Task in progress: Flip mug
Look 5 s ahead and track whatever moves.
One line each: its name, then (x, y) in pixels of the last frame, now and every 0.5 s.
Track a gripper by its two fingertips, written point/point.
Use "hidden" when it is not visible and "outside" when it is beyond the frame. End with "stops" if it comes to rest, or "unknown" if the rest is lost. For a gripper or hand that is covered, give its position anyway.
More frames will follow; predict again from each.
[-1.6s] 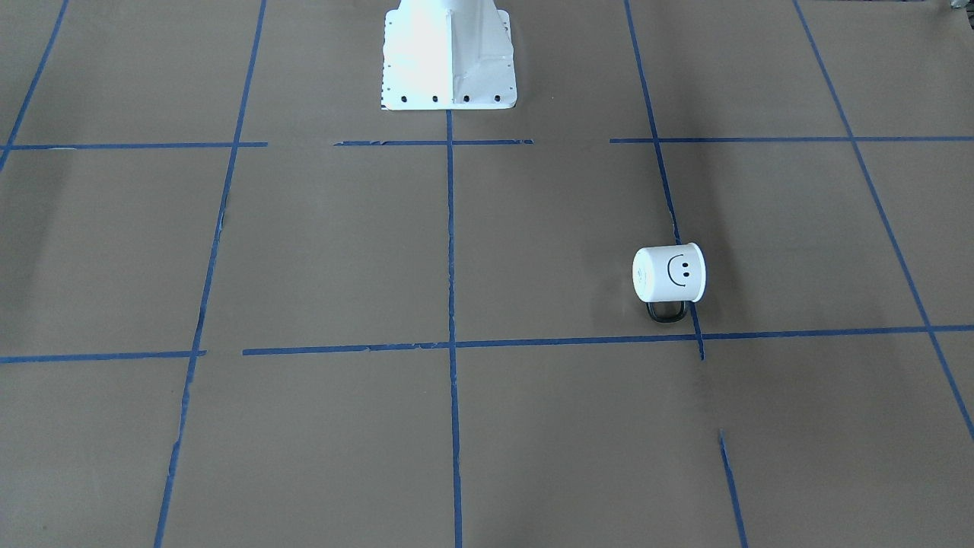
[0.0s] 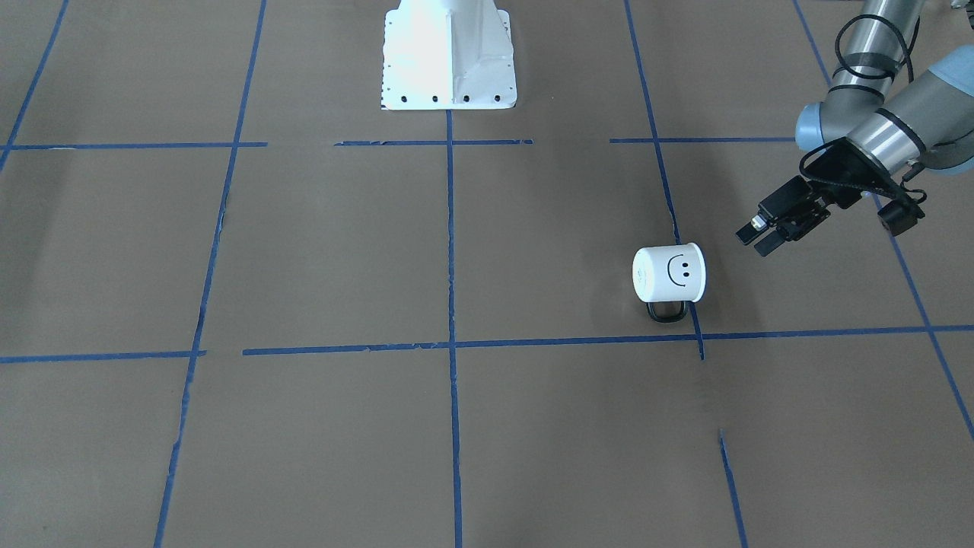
white smiley mug with black handle: (670, 277) (670, 277) (670, 277) (670, 277) (670, 277) (670, 277) (669, 276) (666, 274) (663, 271) (647, 274) (588, 296)
robot's left gripper: (759, 253)/(742, 241) (761, 249)/(763, 234) (718, 240)/(720, 220) (712, 243)/(709, 221) (709, 266)/(705, 244) (696, 281)/(692, 260) (687, 284)/(683, 269) (678, 280)/(676, 275) (672, 276)/(671, 274) (660, 265)/(660, 263) (591, 295)/(589, 294)

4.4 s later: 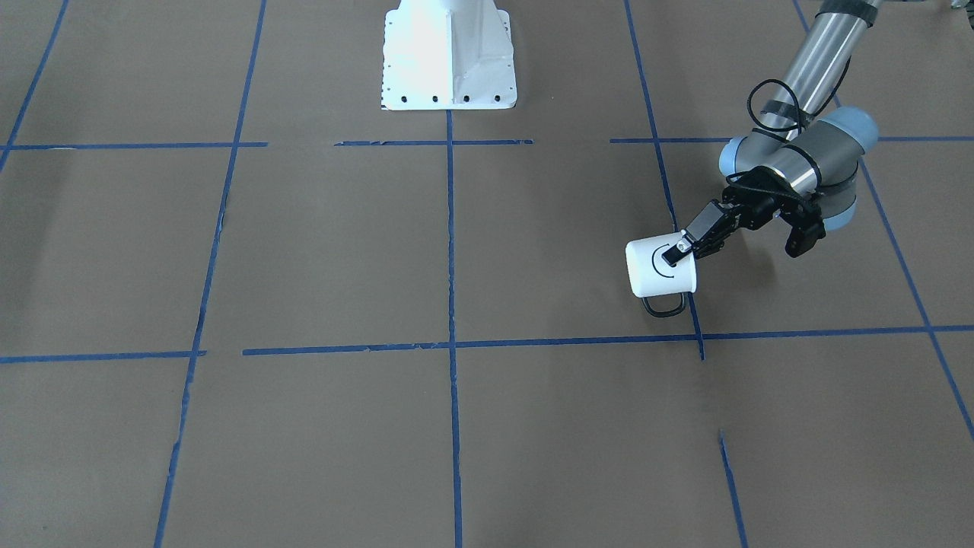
white smiley mug with black handle: (660, 269) (601, 291) (540, 299) (477, 297) (468, 289) (465, 280) (462, 271) stops
robot's left gripper: (665, 266)/(664, 264) (611, 287)/(610, 285) (522, 309)/(518, 309) (451, 302)/(446, 302) (435, 290)/(430, 291) (438, 283)/(433, 283) (437, 280)/(432, 281) (453, 275)/(414, 279) (476, 280)/(416, 287) (574, 276)/(507, 277) (762, 267)/(691, 256)

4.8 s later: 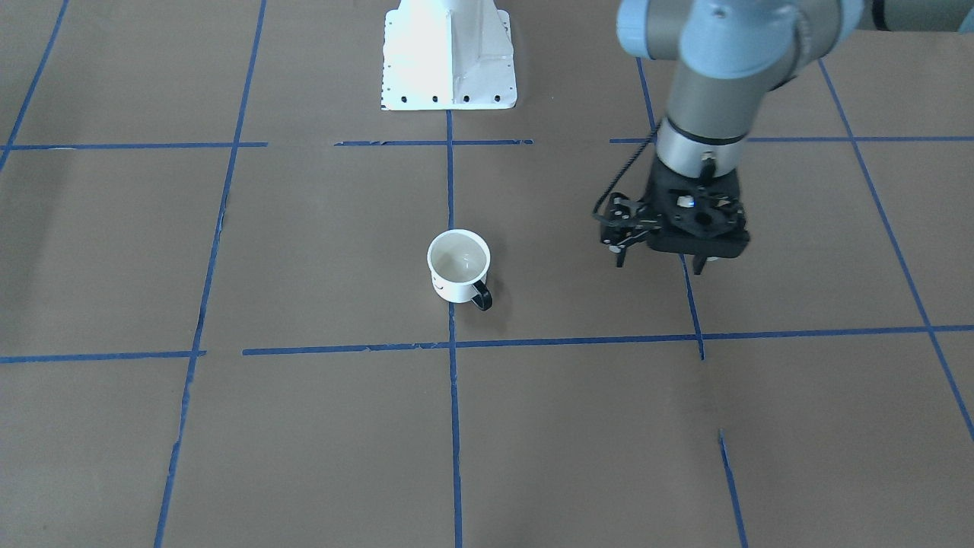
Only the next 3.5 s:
robot's left gripper: (691, 270)/(620, 263) (871, 254)/(802, 241) outside/(949, 203) outside outside outside outside outside

